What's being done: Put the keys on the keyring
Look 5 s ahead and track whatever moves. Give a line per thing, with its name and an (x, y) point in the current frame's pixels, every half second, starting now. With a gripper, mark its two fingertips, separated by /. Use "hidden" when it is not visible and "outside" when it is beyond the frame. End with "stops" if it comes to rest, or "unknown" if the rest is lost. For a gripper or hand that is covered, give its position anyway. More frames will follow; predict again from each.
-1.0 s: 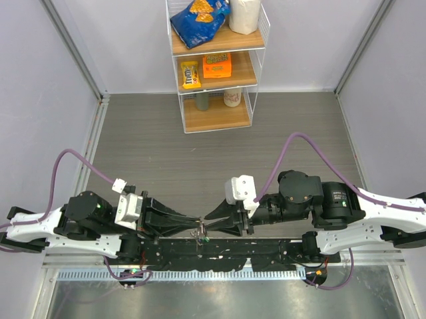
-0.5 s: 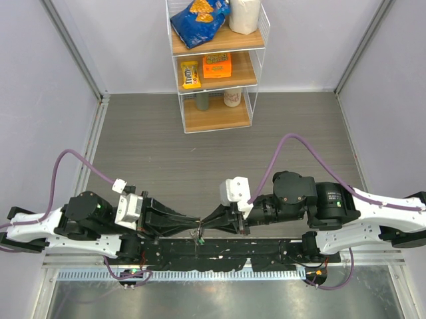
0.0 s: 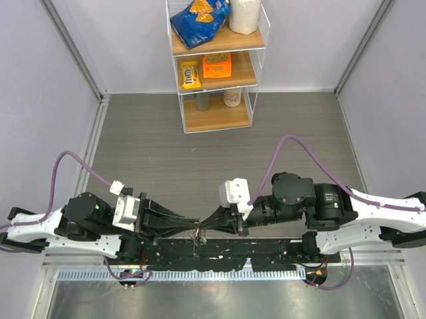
metal keyring with tagged keys: (197, 237) (195, 240) (194, 234) (205, 217) (207, 205) (206, 197) (208, 193) (207, 194) (206, 191) (208, 182) (209, 188)
robot's left gripper: (199, 224)/(199, 224) (199, 225)/(199, 225) (199, 221)/(199, 221) (209, 200)/(209, 200) (210, 184)/(210, 184) (206, 176)/(206, 176) (206, 174)/(206, 174) (205, 173)/(205, 173) (205, 174)/(205, 174) (199, 171)/(206, 179) (190, 167)/(209, 185)
robot's right gripper: (200, 226)/(200, 225) (199, 229)/(199, 229) (212, 226)/(211, 208) (214, 226)/(217, 200) (217, 219)/(225, 192) (211, 221)/(221, 192) (205, 227)/(212, 197) (200, 218)/(210, 190) (207, 195)/(209, 192) (213, 179)/(213, 179) (211, 180)/(211, 180)

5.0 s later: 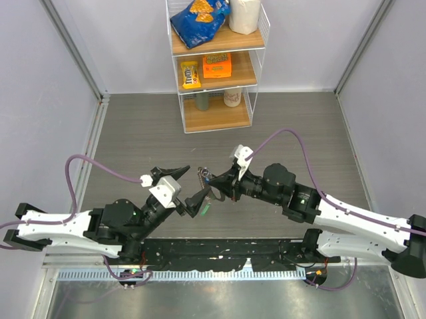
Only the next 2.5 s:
metal keyring with tagged keys: (209, 188) (212, 184) (213, 185) (214, 182) (217, 182) (220, 181)
robot's left gripper: (190, 167)/(210, 185) (184, 171)/(202, 187) (184, 172)/(202, 188) (186, 173)/(204, 189) (181, 173)/(200, 189) (183, 171)/(207, 191)
robot's right gripper: (210, 180)/(211, 180) (213, 176)/(213, 176) (217, 172)/(218, 172) (222, 170)/(231, 172) (239, 162)/(255, 162) (254, 146)/(275, 143)

